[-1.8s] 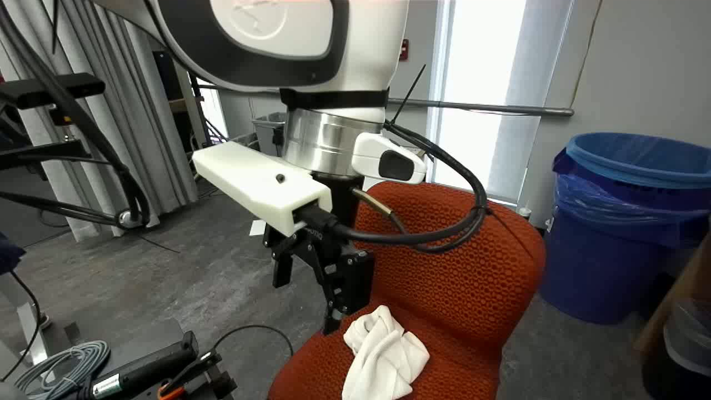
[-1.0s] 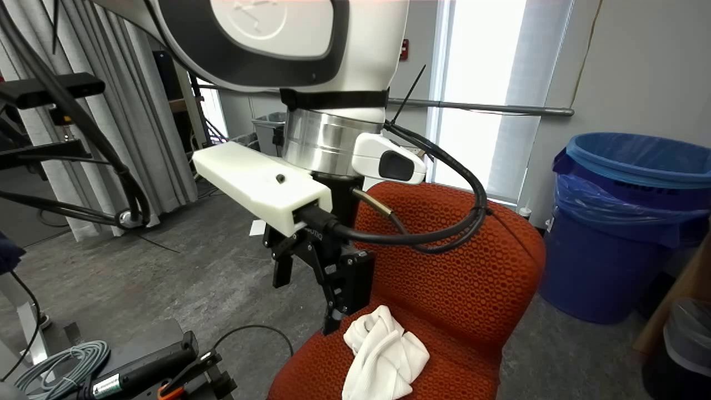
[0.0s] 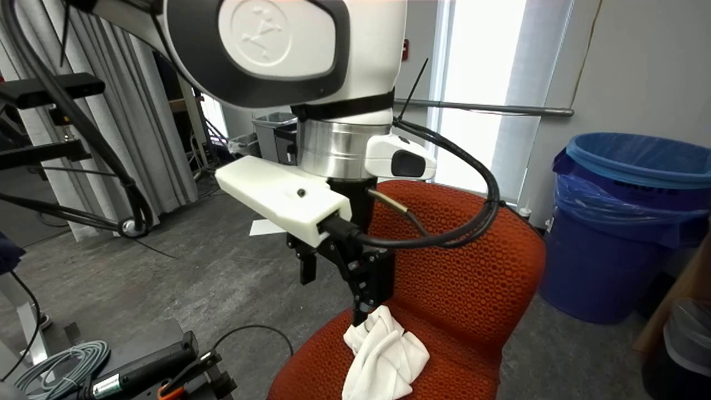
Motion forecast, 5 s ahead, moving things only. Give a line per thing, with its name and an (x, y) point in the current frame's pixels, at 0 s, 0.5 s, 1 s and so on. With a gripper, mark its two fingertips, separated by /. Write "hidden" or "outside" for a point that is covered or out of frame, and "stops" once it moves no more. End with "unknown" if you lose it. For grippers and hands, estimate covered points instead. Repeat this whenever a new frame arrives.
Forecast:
gripper: (359, 321)/(311, 284) (395, 297)/(352, 273) (398, 300)/(362, 283) (403, 315)/(371, 301) (402, 326)/(372, 312) (401, 327)/(371, 314) (401, 327)/(371, 314) (400, 334)/(371, 321) (390, 347)/(364, 334) (389, 346)/(374, 339) (386, 339)/(385, 339)

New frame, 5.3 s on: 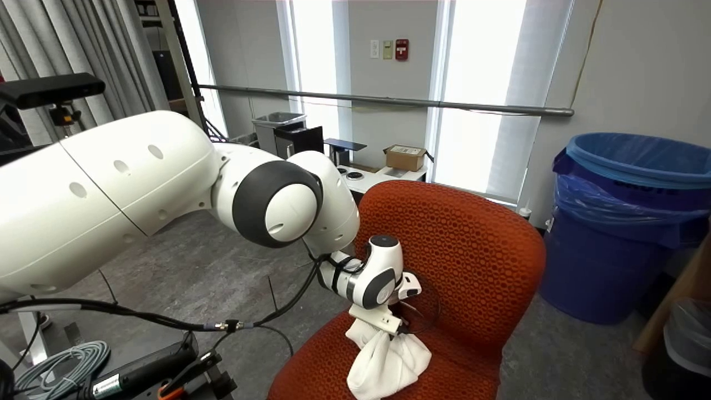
white cloth: (386, 358) (391, 339) (397, 320) (403, 297) (409, 273) (416, 248) (436, 223) (465, 222) (482, 235) stops
red upholstered swivel chair: (427, 300) (428, 301) (428, 302) (431, 304) (434, 308) (437, 312) (440, 318) (438, 325) stops
gripper: (389, 336)/(389, 336) (403, 314)/(403, 313) (407, 297)/(406, 297) (416, 265)/(415, 265) (423, 242)/(422, 242) (433, 221)/(432, 221) (462, 192)/(461, 191) (506, 205)/(505, 205) (530, 238)/(519, 232) (539, 248)/(505, 232) (536, 240)/(500, 225)

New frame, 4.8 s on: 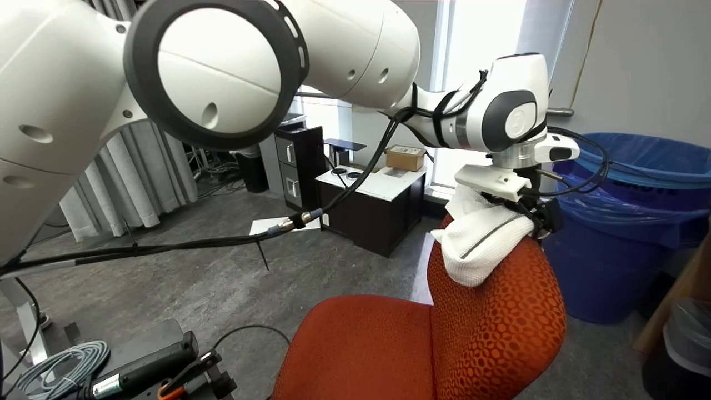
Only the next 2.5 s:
white cloth: (482, 236) (476, 231) (470, 228) stops
gripper: (539, 244)/(502, 228) (533, 236)/(497, 221) (518, 222)/(482, 210) (516, 221)/(480, 210) (519, 218)/(482, 207) (517, 214)/(482, 202)

